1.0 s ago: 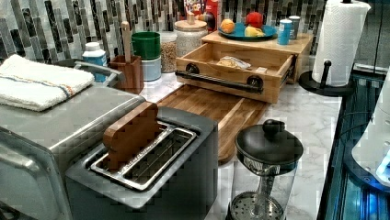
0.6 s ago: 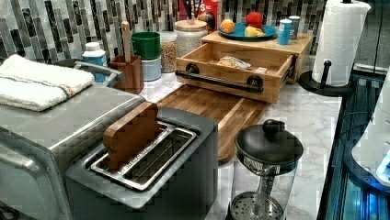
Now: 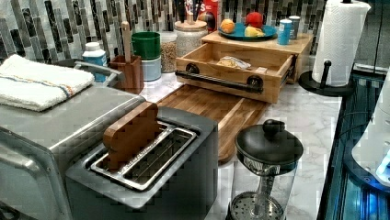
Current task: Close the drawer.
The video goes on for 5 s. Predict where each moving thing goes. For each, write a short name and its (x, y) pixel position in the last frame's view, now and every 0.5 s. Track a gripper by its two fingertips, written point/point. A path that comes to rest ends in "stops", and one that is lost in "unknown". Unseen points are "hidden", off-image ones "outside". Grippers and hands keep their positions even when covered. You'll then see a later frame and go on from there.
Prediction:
wooden drawer with black handle: (234, 72) (234, 72) (234, 72) (234, 72) (234, 72) (234, 72) (237, 69) (242, 65) (247, 60) (250, 57) (251, 57)
black robot gripper: (182, 22)/(195, 21) (182, 46)/(202, 39) (189, 74)/(193, 70) (190, 79)/(192, 77) (200, 89)/(202, 87) (209, 95)/(210, 93) (224, 89)/(226, 88) (229, 83)/(230, 82) (232, 77)/(234, 76) (237, 72)/(239, 70) (236, 71)/(238, 70)

